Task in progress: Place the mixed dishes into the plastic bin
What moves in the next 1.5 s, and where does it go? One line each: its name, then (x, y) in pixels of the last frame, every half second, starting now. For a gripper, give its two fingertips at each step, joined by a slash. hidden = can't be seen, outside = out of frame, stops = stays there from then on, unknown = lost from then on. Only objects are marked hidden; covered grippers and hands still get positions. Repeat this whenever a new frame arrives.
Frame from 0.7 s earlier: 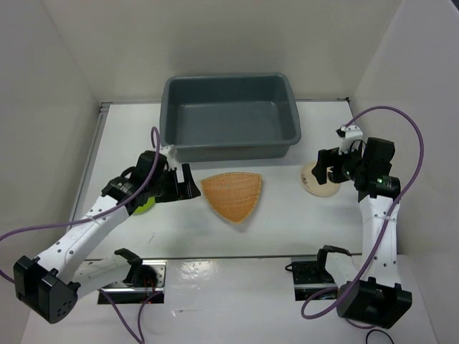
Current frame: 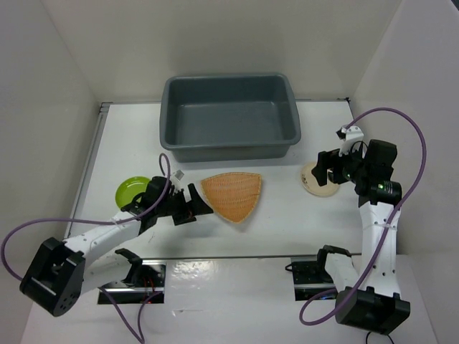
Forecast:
robot's left gripper: (196, 218)/(212, 211) (217, 213)/(228, 203) (229, 215)/(229, 215) (229, 188)/(229, 188)

